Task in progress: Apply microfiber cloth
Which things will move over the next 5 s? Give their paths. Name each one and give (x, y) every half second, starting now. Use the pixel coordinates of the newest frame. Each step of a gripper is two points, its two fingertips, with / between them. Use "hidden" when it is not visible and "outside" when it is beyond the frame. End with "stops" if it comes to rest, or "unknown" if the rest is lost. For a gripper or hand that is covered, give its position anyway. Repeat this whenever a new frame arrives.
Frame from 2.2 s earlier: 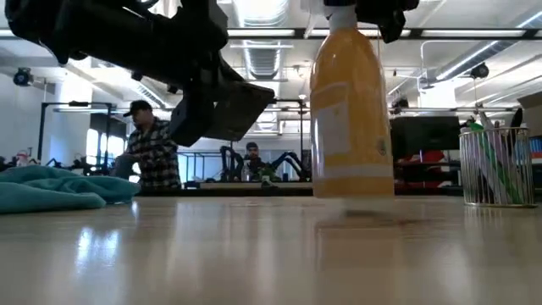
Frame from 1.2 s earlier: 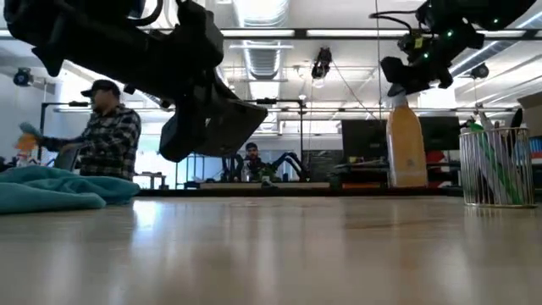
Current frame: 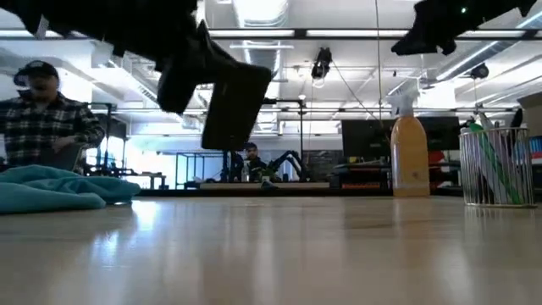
black smartphone: (236, 106) (252, 105) (250, 97) (248, 89) (246, 80) (247, 87) (247, 94) (243, 101) (227, 104) (238, 93) (250, 103)
teal microfiber cloth: (58, 190) (58, 190) (58, 190) (58, 190) (58, 190) (58, 190) (58, 190) (58, 190) (59, 190) (73, 192) (120, 196)
left gripper: (245, 66)/(239, 75) (256, 58)/(252, 66) (251, 50)/(247, 58) (246, 43)/(242, 51) (241, 36)/(237, 43) (209, 67)/(203, 74) (177, 99)/(169, 105) (142, 137)/(131, 142) (103, 190)/(90, 191) (123, 189)/(114, 190) (178, 184)/(171, 187)
right gripper: (391, 49)/(400, 54) (361, 47)/(367, 52) (320, 42)/(325, 48) (280, 36)/(284, 44) (240, 30)/(243, 40) (242, 40)/(246, 50) (245, 50)/(248, 60) (244, 60)/(247, 70) (231, 65)/(233, 75) (241, 52)/(243, 63) (246, 62)/(251, 72)

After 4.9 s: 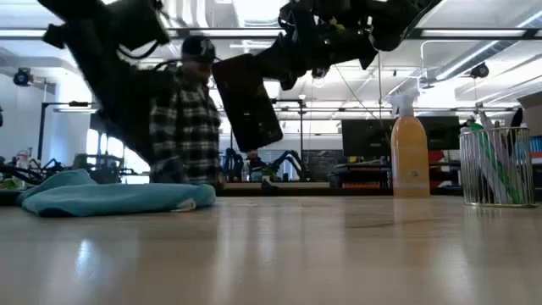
black smartphone: (247, 103) (261, 104) (275, 106) (275, 115) (254, 132) (244, 143) (276, 132) (309, 120) (308, 114) (278, 127) (269, 160)
teal microfiber cloth: (115, 196) (137, 196) (159, 196) (178, 195) (194, 195) (212, 194) (236, 195) (261, 195) (272, 194) stops
left gripper: (176, 186)/(169, 189) (187, 176)/(181, 179) (198, 166)/(193, 169) (208, 163)/(203, 167) (216, 173)/(210, 178) (231, 182)/(221, 188) (275, 189)/(253, 197) (318, 196)/(284, 206) (297, 174)/(271, 183) (218, 152)/(209, 160) (187, 151)/(182, 162)
right gripper: (244, 62)/(248, 72) (256, 63)/(261, 74) (269, 65)/(273, 75) (267, 74)/(272, 84) (246, 93)/(250, 102) (235, 105)/(239, 114) (267, 91)/(271, 100) (299, 77)/(303, 87) (300, 70)/(304, 80) (271, 87)/(276, 97) (260, 136)/(267, 145)

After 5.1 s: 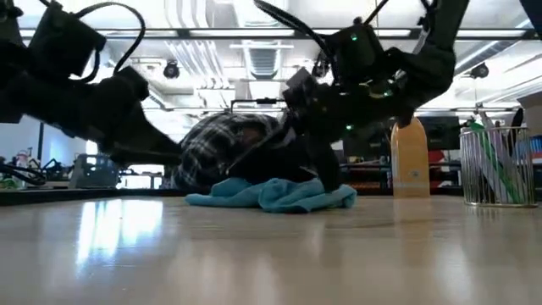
black smartphone: (269, 167) (264, 191) (264, 194) (263, 194) (261, 195) (256, 194) stops
teal microfiber cloth: (273, 195) (273, 197) (272, 197) (264, 193) (264, 184) (252, 190) (254, 190) (257, 191) (256, 191) (258, 190) (263, 185)
left gripper: (185, 151)/(180, 162) (227, 153)/(214, 164) (259, 181)/(245, 193) (264, 187)/(251, 200) (261, 188)/(248, 201) (235, 147)/(222, 155) (254, 164)/(238, 174) (248, 189)/(230, 198) (247, 189)/(230, 198) (240, 182)/(227, 190) (221, 173)/(215, 180)
right gripper: (259, 147)/(268, 155) (267, 155)/(281, 165) (322, 179)/(335, 193) (312, 172)/(321, 180) (271, 158)/(277, 165) (260, 179)/(268, 184) (264, 178)/(273, 183) (274, 178)/(282, 184) (282, 180)/(291, 186) (295, 182)/(304, 187) (300, 171)/(308, 176)

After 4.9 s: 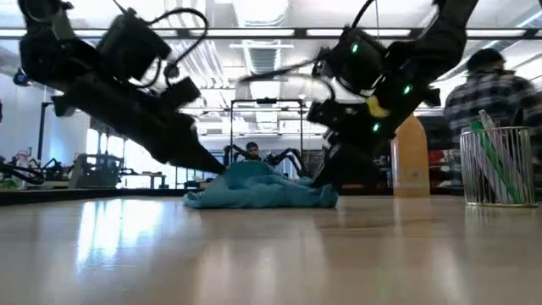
black smartphone: (254, 194) (255, 195) (261, 196) (263, 196) (263, 196) (264, 196) (265, 196) (265, 196) hidden hidden hidden
teal microfiber cloth: (260, 188) (267, 184) (268, 191) (271, 193) (274, 192) (279, 192) (278, 190) (275, 188) (277, 189) (281, 191) (283, 188)
left gripper: (229, 169)/(224, 175) (215, 185)/(209, 192) (226, 192)/(220, 200) (223, 190)/(215, 199) (224, 192)/(216, 200) (222, 192)/(214, 201) (219, 192)/(212, 200) (216, 192)/(210, 200) (219, 190)/(212, 199) (227, 187)/(218, 196) (235, 179)/(225, 186)
right gripper: (308, 185)/(317, 189) (281, 157)/(288, 164) (258, 177)/(267, 184) (260, 186)/(270, 194) (302, 186)/(311, 193) (305, 179)/(311, 186) (286, 180)/(295, 189) (271, 189)/(283, 198) (288, 194)/(300, 202) (317, 196)/(328, 205) (280, 176)/(290, 184)

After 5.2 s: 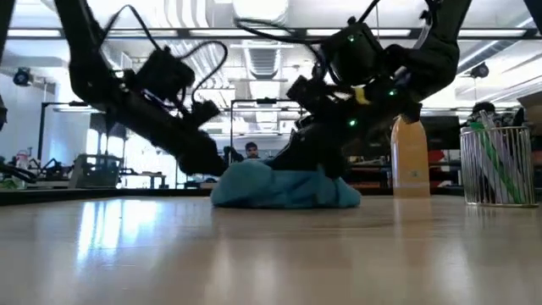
teal microfiber cloth: (285, 187) (287, 195) (288, 191) (288, 190) (284, 190) (282, 189) (288, 191) (292, 193) (293, 194) (293, 195) (285, 198)
left gripper: (238, 175)/(229, 180) (246, 182)/(235, 190) (248, 172)/(237, 178) (233, 184)/(219, 194) (219, 193)/(205, 203) (229, 190)/(216, 201) (241, 180)/(229, 191) (246, 177)/(234, 188) (240, 185)/(227, 197) (229, 191)/(218, 202) (224, 190)/(211, 201)
right gripper: (261, 166)/(270, 173) (271, 199)/(279, 205) (301, 152)/(308, 160) (287, 168)/(298, 172) (273, 178)/(291, 182) (248, 175)/(269, 179) (241, 163)/(262, 166) (243, 158)/(262, 161) (261, 163)/(275, 168) (282, 155)/(292, 161) (277, 155)/(288, 161)

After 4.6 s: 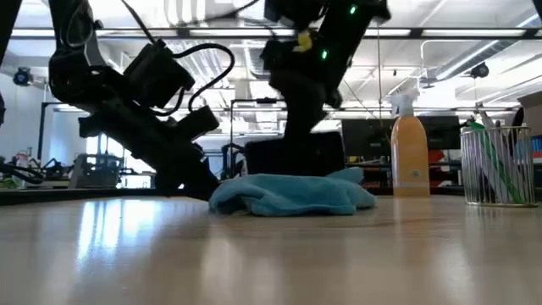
black smartphone: (295, 159) (289, 170) (288, 187) (293, 197) (296, 197) (297, 194) (289, 191) (282, 194) (281, 195) (281, 196) (288, 198)
teal microfiber cloth: (293, 195) (283, 199) (279, 199) (279, 199) (279, 200) (279, 200) (275, 200) (269, 193) (265, 189) (264, 190) (270, 188)
left gripper: (226, 191)/(215, 202) (224, 189)/(210, 201) (224, 187)/(209, 201) (232, 182)/(222, 192) (240, 179)/(233, 185) (242, 186)/(231, 192) (234, 191)/(221, 198) (221, 191)/(210, 198) (209, 180)/(201, 188) (205, 177)/(196, 185) (212, 189)/(200, 197)
right gripper: (287, 150)/(297, 155) (275, 157)/(286, 163) (269, 166)/(276, 173) (263, 173)/(269, 179) (259, 184)/(268, 187) (266, 187)/(276, 189) (266, 187)/(276, 190) (247, 187)/(257, 191) (229, 186)/(239, 192) (232, 186)/(243, 191) (282, 186)/(293, 191)

